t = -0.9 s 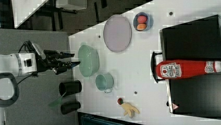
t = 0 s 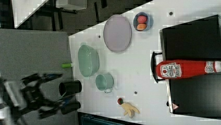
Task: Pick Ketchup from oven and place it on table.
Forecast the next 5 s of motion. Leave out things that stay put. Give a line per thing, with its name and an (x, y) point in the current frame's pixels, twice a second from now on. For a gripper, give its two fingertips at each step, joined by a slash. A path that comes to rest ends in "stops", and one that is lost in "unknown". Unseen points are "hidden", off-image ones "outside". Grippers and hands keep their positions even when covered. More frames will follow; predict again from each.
red ketchup bottle: (189, 69) (189, 69) (190, 69) (191, 68) (191, 67) (161, 60) (125, 52) (105, 55) (95, 65) (118, 64) (136, 64)
black robot gripper: (63, 75)/(73, 97) (129, 65)/(137, 89) (154, 61)/(160, 85) (164, 60)/(167, 81) (173, 58)/(175, 77) (145, 53)/(147, 72) (111, 47)/(113, 67) (94, 53)/(97, 68) (89, 67)/(93, 73) (111, 65)/(116, 72) (128, 65)/(134, 73)

